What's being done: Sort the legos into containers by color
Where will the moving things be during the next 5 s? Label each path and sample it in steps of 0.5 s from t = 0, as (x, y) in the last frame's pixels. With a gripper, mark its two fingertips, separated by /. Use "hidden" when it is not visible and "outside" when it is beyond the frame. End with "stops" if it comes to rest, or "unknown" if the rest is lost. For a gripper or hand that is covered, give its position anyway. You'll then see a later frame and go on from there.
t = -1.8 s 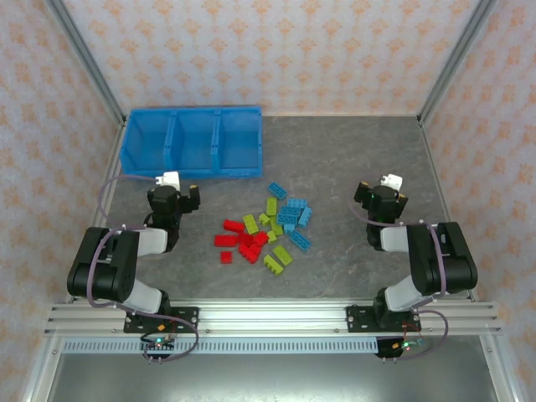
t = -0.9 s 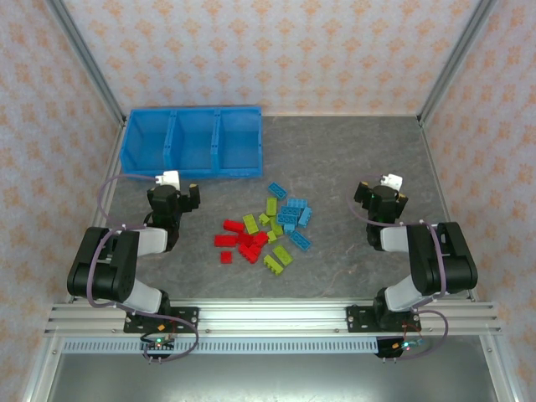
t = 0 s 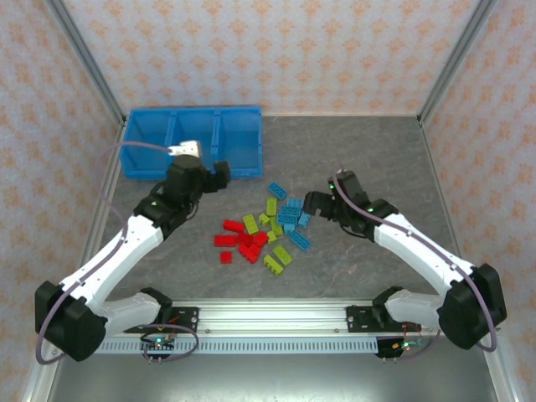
long red brick: (225, 240) (225, 240) hidden hidden hidden (151, 150) (150, 154) (149, 158) stops
robot's left gripper: (189, 169)/(221, 164) (206, 239)/(230, 236) (214, 242)/(239, 240) (215, 240)/(233, 238) (164, 164)/(181, 155) (140, 151)/(156, 137) (156, 135)/(176, 119) (200, 183)/(230, 192) (190, 190)/(222, 204) (182, 190)/(215, 203) (174, 188)/(208, 200)
robot's right gripper: (310, 202)/(339, 208) (290, 223)/(319, 225) (290, 223)/(319, 225) (289, 219)/(318, 223) (293, 212)/(322, 216) (296, 208)/(325, 213) (296, 205)/(326, 208) (273, 192)/(301, 190) (272, 191)/(284, 189) (270, 167)/(277, 165) (234, 144)/(242, 143)

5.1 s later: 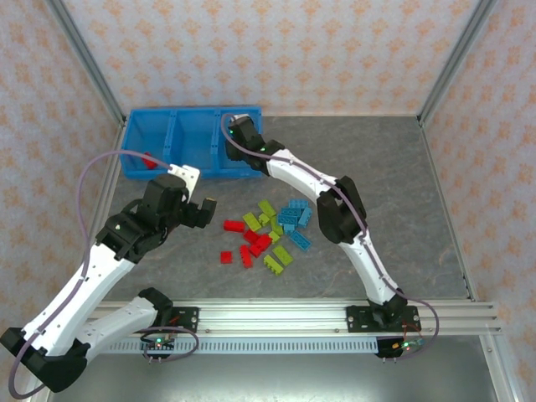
long red brick: (234, 226) (234, 226) hidden hidden hidden hidden hidden (157, 148) stops
robot's left gripper: (174, 188)/(208, 200) (182, 193)/(217, 196) (213, 223)/(241, 218) (219, 230)/(245, 228) (221, 226)/(239, 225) (173, 172)/(190, 163) (139, 147)/(152, 135) (139, 149)/(156, 131) (197, 165)/(225, 163) (205, 186)/(235, 200) (205, 190)/(235, 204)
robot's right gripper: (231, 145)/(242, 143) (243, 152)/(258, 147) (285, 200)/(307, 194) (287, 206)/(309, 202) (282, 210)/(304, 207) (276, 212)/(297, 209) (279, 207)/(301, 205) (282, 209)/(303, 207) (285, 212)/(309, 211) (294, 206)/(313, 211) (301, 213)/(312, 217)

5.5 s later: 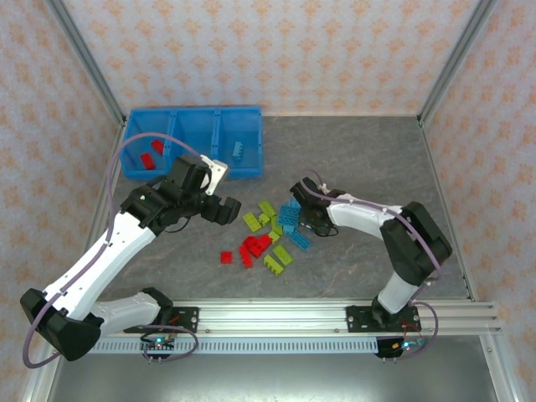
robot's left gripper: (205, 190)/(235, 205) (201, 191)/(231, 205) (195, 188)/(226, 203) (193, 187)/(224, 202) (190, 202)/(223, 204) (209, 258)/(233, 257) (219, 256)/(232, 255) (206, 227)/(214, 225) (147, 154)/(153, 148) (144, 157)/(154, 145) (193, 167)/(207, 160)
robot's right gripper: (309, 220)/(315, 223) (273, 168)/(279, 168) (238, 143)/(244, 143) (234, 148)/(245, 147) (263, 167)/(279, 164) (287, 219)/(306, 216) (287, 218)/(306, 216) (283, 220)/(301, 218) (283, 217)/(302, 215) (288, 213)/(308, 211) (286, 211)/(306, 210)

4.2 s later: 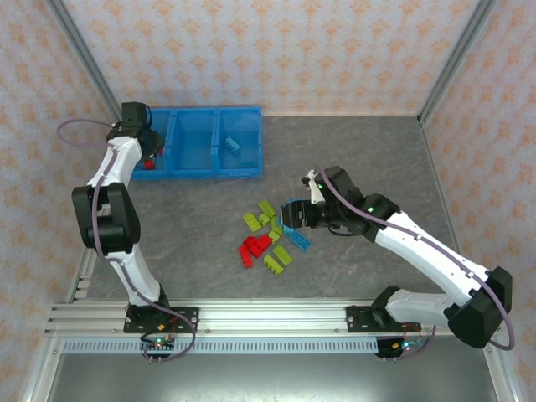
long red brick: (245, 256) (245, 256) (245, 256) hidden hidden hidden hidden hidden (152, 152) stops
robot's left gripper: (148, 152)/(154, 145) (143, 152)/(154, 140) (215, 205)/(229, 201) (239, 260)/(255, 258) (239, 262)/(248, 262) (217, 231)/(223, 229) (146, 158)/(150, 153) (149, 148)/(154, 140) (171, 142)/(179, 133) (218, 181)/(238, 188) (209, 198)/(235, 217)
robot's right gripper: (284, 216)/(304, 214) (289, 212)/(308, 211) (287, 207)/(308, 208) (286, 209)/(307, 210) (288, 208)/(309, 209) (284, 212)/(304, 213) (284, 213)/(304, 213) (293, 208)/(314, 208) (305, 206)/(328, 209) (299, 234)/(321, 234) (298, 245)/(309, 243)

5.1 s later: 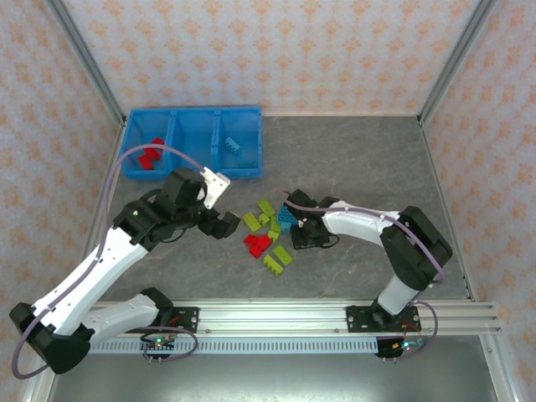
robot's left gripper: (209, 197)/(235, 217) (204, 194)/(232, 216) (206, 194)/(233, 215) (187, 187)/(219, 206) (189, 186)/(222, 198) (229, 232)/(259, 233) (241, 240)/(260, 241) (247, 233)/(258, 233) (234, 238)/(242, 238) (236, 233)/(239, 233) (185, 176)/(189, 174)
robot's right gripper: (300, 244)/(308, 243) (291, 210)/(299, 209) (236, 153)/(244, 152) (230, 155)/(242, 152) (256, 163)/(274, 158) (297, 216)/(317, 213) (294, 216)/(315, 214) (294, 215)/(315, 213) (291, 213)/(312, 211) (283, 218)/(304, 216) (283, 217)/(304, 215)

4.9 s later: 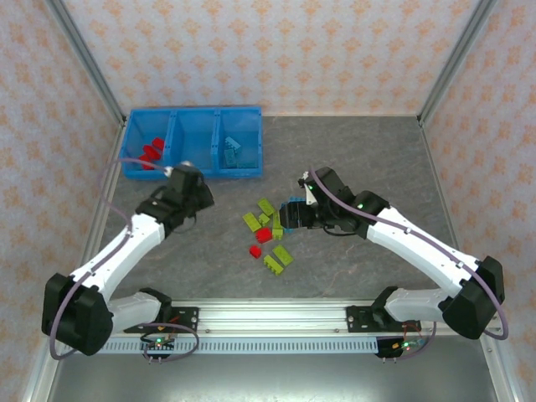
long blue brick: (298, 203) (298, 203) (298, 203) (298, 203) (298, 203) (296, 203) hidden hidden hidden hidden (237, 164)
robot's left gripper: (203, 195)/(206, 194) (137, 135)/(139, 132) (140, 141)/(148, 133) (191, 143)/(203, 138) (220, 187)/(249, 203) (211, 191)/(239, 210) (199, 186)/(230, 204) (186, 182)/(220, 198) (185, 181)/(219, 196) (181, 180)/(216, 193) (219, 213)/(244, 207)
robot's right gripper: (283, 217)/(304, 216) (288, 215)/(308, 214) (295, 211)/(316, 211) (303, 200)/(327, 206) (287, 191)/(311, 196) (288, 200)/(307, 203) (278, 178)/(295, 181) (223, 147)/(239, 147) (223, 148)/(243, 149) (233, 146)/(255, 147) (285, 193)/(307, 190)

